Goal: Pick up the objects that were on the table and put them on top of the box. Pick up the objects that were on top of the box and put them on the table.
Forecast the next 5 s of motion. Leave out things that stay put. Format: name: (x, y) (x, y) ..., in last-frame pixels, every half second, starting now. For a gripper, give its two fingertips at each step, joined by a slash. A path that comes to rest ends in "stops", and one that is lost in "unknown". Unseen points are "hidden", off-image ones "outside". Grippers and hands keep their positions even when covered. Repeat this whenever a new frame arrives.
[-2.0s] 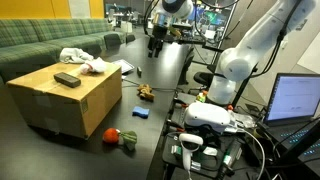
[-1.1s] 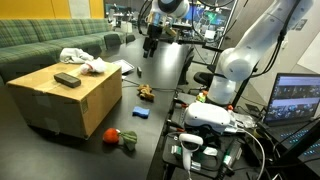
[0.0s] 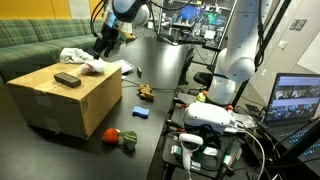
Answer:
white plush toy: (93, 66) (93, 66) (93, 66) (93, 66) (94, 66) (94, 66) (98, 65) (107, 61) (124, 63) (133, 79) (134, 93)
gripper: (106, 56)/(97, 59) (95, 60)/(86, 65) (93, 59)/(84, 65) (93, 60)/(85, 66) (99, 68)/(92, 75) (98, 70)/(93, 74) (99, 72)/(99, 72) (108, 67)/(108, 67) (125, 69)/(125, 69) (134, 86)/(134, 86) (132, 103)/(132, 103)

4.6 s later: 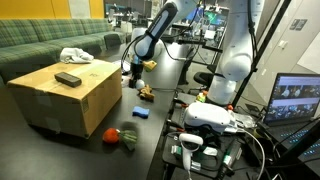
white plush toy: (134, 82) (133, 95) (133, 109) (133, 120) stops
gripper: (134, 90)/(134, 90) (132, 105)/(131, 106) (131, 104)/(128, 109) (135, 101)/(131, 107) (142, 100)/(137, 105) (145, 100)/(138, 105) (146, 104)/(138, 109) (145, 106)/(136, 112) (146, 107)/(138, 112) (146, 108)/(138, 113) (143, 109)/(138, 112)

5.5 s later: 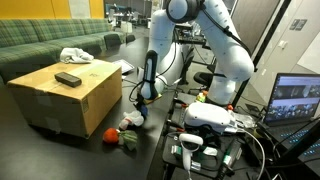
blue sponge: (142, 110) (141, 102) (134, 85) (118, 74) (104, 72) (95, 72) (92, 71) stops
gripper: (141, 110)/(140, 111) (138, 104)/(137, 105) (132, 87)/(130, 88) (113, 75)/(111, 76) (96, 74)/(94, 75) (89, 75)/(87, 75) (87, 73)/(86, 73) (89, 70)/(85, 72) (90, 63)/(79, 67) (89, 54)/(76, 57) (82, 51)/(68, 53)

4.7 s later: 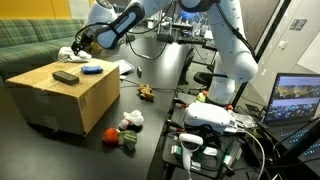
white cloth: (74, 55) (74, 55) (74, 55) (74, 55) (74, 55) (74, 55) (72, 55) (74, 50) (84, 43) (96, 41) (114, 47)
gripper: (89, 52)/(76, 54) (78, 51)/(64, 54) (75, 53)/(60, 55) (81, 52)/(66, 53) (86, 56)/(73, 58) (82, 56)/(76, 57) (77, 55)/(74, 55) (73, 42)/(70, 42) (82, 32)/(79, 32) (97, 33)/(95, 33) (115, 39)/(113, 40)

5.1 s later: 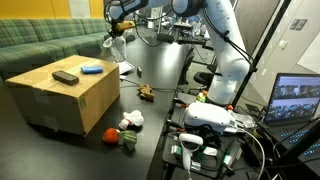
white cloth: (117, 48) (135, 60) (140, 74) (142, 86) (137, 90) (134, 93) (131, 95) (133, 102) stops
gripper: (117, 41)/(115, 41) (135, 52)/(134, 53) (143, 70)/(143, 71) (142, 82)/(142, 83) (136, 87)/(136, 88) (133, 87)/(133, 88) (134, 87)/(134, 88) (136, 83)/(135, 87) (141, 78)/(138, 83) (145, 81)/(141, 85) (149, 84)/(144, 88)

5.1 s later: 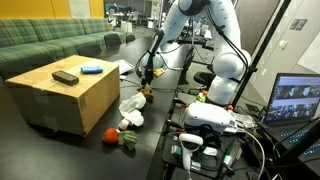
brown plush toy: (146, 92) (145, 93) (145, 93) (144, 91) (140, 83) (131, 66) (114, 58) (97, 51) (90, 55) (83, 59) (79, 60)
gripper: (149, 85)/(144, 89) (148, 88)/(143, 92) (146, 90)/(143, 92) (145, 91)/(143, 92) (141, 82)/(140, 83) (132, 63)/(130, 63) (117, 50)/(114, 50) (99, 49)/(96, 49) (86, 53)/(83, 53) (85, 56)/(78, 57) (85, 48)/(71, 49)

